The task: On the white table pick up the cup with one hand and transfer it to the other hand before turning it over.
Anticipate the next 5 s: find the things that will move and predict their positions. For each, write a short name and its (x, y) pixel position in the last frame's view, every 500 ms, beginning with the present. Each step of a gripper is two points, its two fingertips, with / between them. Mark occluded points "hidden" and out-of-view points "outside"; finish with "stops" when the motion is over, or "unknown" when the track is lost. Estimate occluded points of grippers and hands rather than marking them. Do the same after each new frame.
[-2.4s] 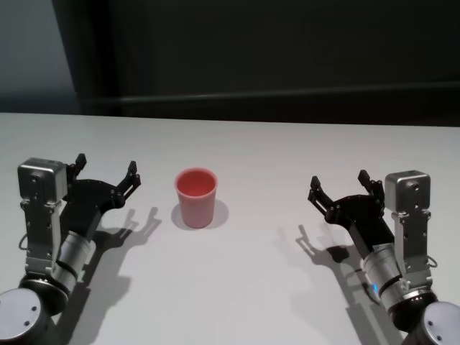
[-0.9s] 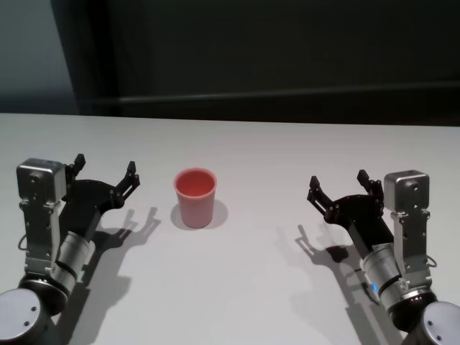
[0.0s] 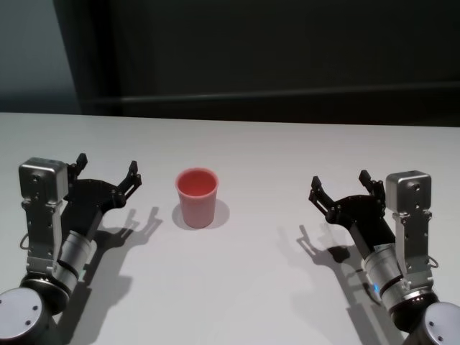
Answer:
robot's left gripper: (84, 158)/(131, 165) (84, 158)/(131, 165) (84, 158)/(131, 165) (84, 158)/(131, 165) (84, 158)/(131, 165) (84, 158)/(131, 165) (89, 155)/(135, 166) (103, 139)/(146, 163) (131, 121)/(163, 162) (153, 129)/(167, 178) (167, 145)/(167, 195)

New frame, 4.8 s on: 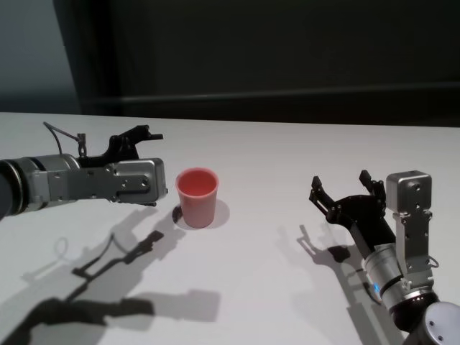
pink plastic cup: (196, 197) (196, 197) (196, 197) (196, 197) (196, 197) (196, 197) (197, 196) (202, 195) (206, 184) (208, 158) (216, 126)
robot's left gripper: (161, 139)/(166, 189) (177, 156)/(170, 204) (193, 170)/(178, 215) (202, 175)/(183, 217) (204, 178)/(182, 219) (204, 184)/(184, 221) (206, 191)/(192, 218) (203, 199)/(197, 212) (201, 199)/(199, 203) (204, 176)/(203, 180) (213, 144)/(214, 148)

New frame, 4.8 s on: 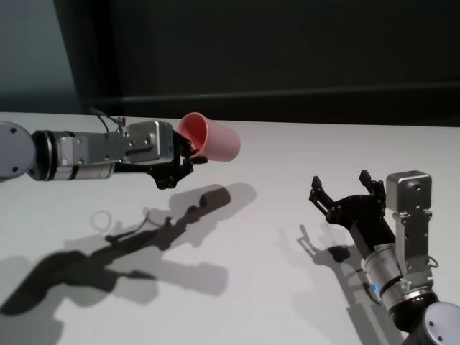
pink plastic cup: (208, 138) (228, 109) (253, 91) (272, 77) (284, 69) (295, 66) (300, 69) stops
robot's left gripper: (208, 157)/(208, 161) (224, 127)/(225, 131) (248, 107)/(249, 111) (270, 92)/(271, 95) (282, 83)/(283, 86) (291, 80)/(292, 83) (297, 82)/(298, 85) stops
robot's right gripper: (316, 177)/(361, 172) (316, 177)/(361, 172) (316, 177)/(361, 172) (316, 177)/(361, 172) (316, 177)/(361, 172) (316, 177)/(361, 172) (316, 177)/(361, 172) (313, 176)/(358, 171) (299, 164)/(342, 161) (306, 134)/(341, 141) (333, 109)/(354, 124)

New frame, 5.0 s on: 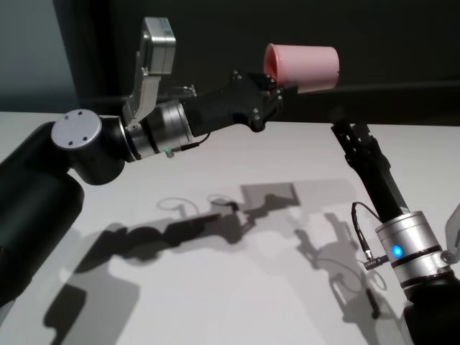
robot's right gripper: (333, 109)/(354, 124) (349, 93)/(357, 112) (356, 80)/(355, 100) (351, 71)/(347, 91) (348, 61)/(340, 82) (348, 57)/(336, 77) (345, 55)/(331, 76) (341, 54)/(326, 75) (335, 54)/(319, 74) (325, 52)/(309, 72) (322, 50)/(307, 70)

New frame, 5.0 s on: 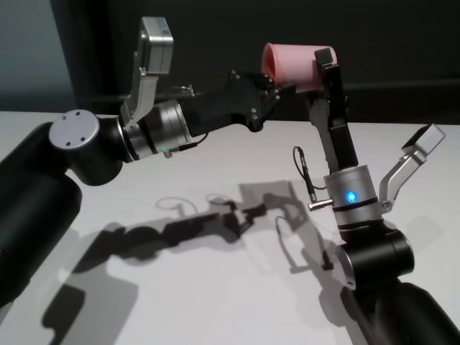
robot's left gripper: (296, 82)/(298, 85) (297, 82)/(298, 85) (297, 82)/(298, 85) (297, 82)/(298, 85) (297, 79)/(302, 88) (291, 74)/(303, 96) (268, 76)/(289, 108) (231, 75)/(261, 109) (179, 73)/(218, 97) (143, 80)/(186, 95) (122, 89)/(169, 99)

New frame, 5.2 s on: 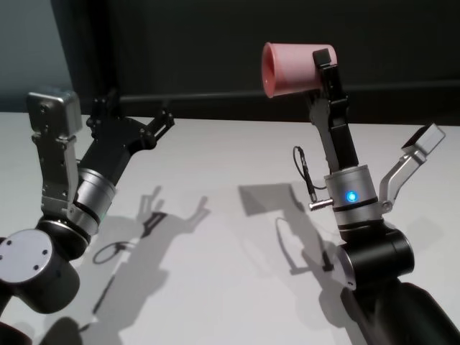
pink plastic cup: (300, 69) (300, 69) (300, 69) (300, 69) (300, 69) (300, 69) (305, 65) (300, 66) (284, 75) (273, 95) (264, 114)
robot's left gripper: (119, 95)/(166, 104) (119, 117)/(166, 124) (122, 137)/(168, 143) (126, 149)/(171, 154) stops
robot's right gripper: (320, 51)/(309, 67) (320, 51)/(309, 67) (320, 51)/(309, 67) (320, 51)/(309, 67) (320, 51)/(309, 67) (320, 51)/(309, 67) (322, 47)/(314, 63) (312, 43)/(314, 58) (288, 55)/(303, 62) (268, 78)/(292, 76) (253, 106)/(280, 95)

